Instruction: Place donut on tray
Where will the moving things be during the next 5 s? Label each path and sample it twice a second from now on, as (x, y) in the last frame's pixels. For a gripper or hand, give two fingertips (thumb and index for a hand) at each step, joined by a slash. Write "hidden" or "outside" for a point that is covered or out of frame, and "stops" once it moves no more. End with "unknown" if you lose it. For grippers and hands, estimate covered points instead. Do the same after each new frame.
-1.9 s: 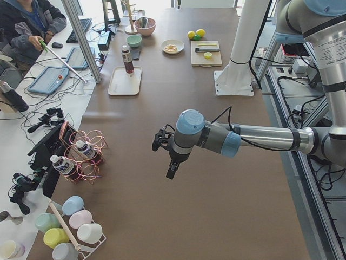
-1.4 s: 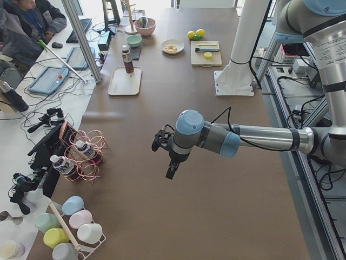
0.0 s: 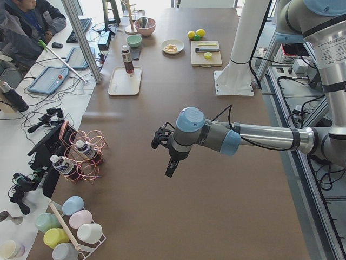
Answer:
white plate: (172, 47) (172, 47) (172, 47) (172, 47) (172, 47) (172, 47) (172, 47) (172, 47) (169, 47) (167, 48) (165, 54)
human hand on the left: outside outside (50, 34)/(54, 37) (50, 34)/(54, 37) (50, 34)/(54, 37) (50, 34)/(54, 37) (50, 34)/(54, 37) (50, 35)/(53, 37) (47, 37)/(50, 40) (44, 39)/(46, 43) (44, 38)/(47, 41)
robot's left gripper: (169, 175)/(176, 158) (168, 174)/(176, 158) (167, 173)/(175, 157) (165, 173)/(173, 157) (165, 173)/(172, 157) (164, 172)/(172, 156) (163, 173)/(171, 156) (162, 173)/(170, 157) (162, 173)/(170, 157) (159, 162)/(165, 146) (154, 120)/(157, 105)
robot's right gripper: (178, 8)/(177, 4) (178, 8)/(177, 4) (178, 8)/(177, 4) (177, 11)/(177, 8) (176, 22)/(176, 19) (171, 32)/(172, 29) (171, 40)/(172, 37) (172, 42)/(172, 40) (172, 41)/(172, 41) (169, 41)/(169, 41) (167, 48)/(167, 48)

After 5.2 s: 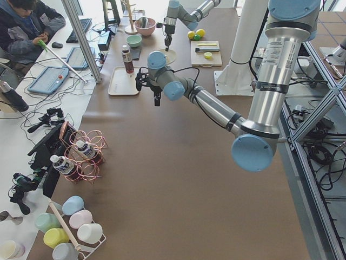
white plate: (164, 57) (165, 60) (165, 63) (165, 67) (165, 66) (165, 66) (165, 66) (165, 66) (164, 66) (153, 69) (138, 76)
golden donut: hidden hidden hidden (163, 69) (163, 69) (164, 69) (164, 68) (163, 68) (161, 67) (150, 70) (134, 78)
robot's left gripper: (157, 105)/(158, 91) (170, 82)/(166, 70) (178, 79)/(174, 69) (178, 79)/(175, 71) (177, 78)/(175, 72) (175, 78)/(173, 73) (174, 76)/(173, 75) (174, 75)/(174, 74) (173, 74)/(172, 74) (159, 75)/(159, 75) (143, 83)/(143, 83)
robot's right gripper: (167, 51)/(167, 51) (169, 58)/(169, 58) (171, 58)/(171, 58) (172, 58)/(172, 58) (172, 58)/(172, 58) (172, 57)/(173, 57) (173, 57)/(173, 57) (173, 56)/(174, 55) (170, 53)/(175, 50) (168, 45)/(173, 42) (166, 35)/(169, 31)

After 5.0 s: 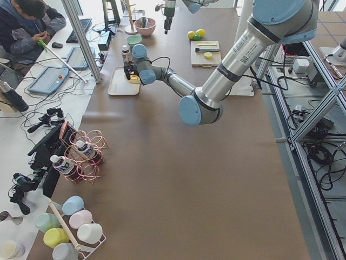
white plate: (137, 76) (132, 79) (127, 81) stops
golden donut: (134, 79) (128, 81) (123, 83) stops
human hand on the left: (44, 33)/(47, 36) (44, 33)/(47, 35) (43, 32)/(47, 35) (43, 32)/(47, 35) (43, 32)/(47, 35) (43, 33)/(46, 37) (43, 36)/(44, 39) (43, 38)/(43, 42) (39, 39)/(41, 45) (38, 40)/(40, 47) (41, 41)/(43, 47)
robot's left gripper: (143, 84)/(143, 83) (134, 91)/(134, 91) (130, 92)/(130, 91) (131, 91)/(130, 90) (130, 91)/(128, 85) (139, 91)/(138, 80) (143, 106)/(147, 95) (147, 138)/(156, 125) (156, 167)/(166, 152) (159, 170)/(168, 154) (159, 170)/(168, 155)
robot's right gripper: (166, 34)/(169, 30) (168, 23)/(169, 18) (170, 18)/(171, 13) (170, 17)/(170, 12) (170, 16)/(171, 12) (170, 16)/(171, 11) (170, 13)/(169, 8) (172, 9)/(171, 4) (176, 7)/(175, 3) (179, 6)/(178, 2) (179, 6)/(178, 1)

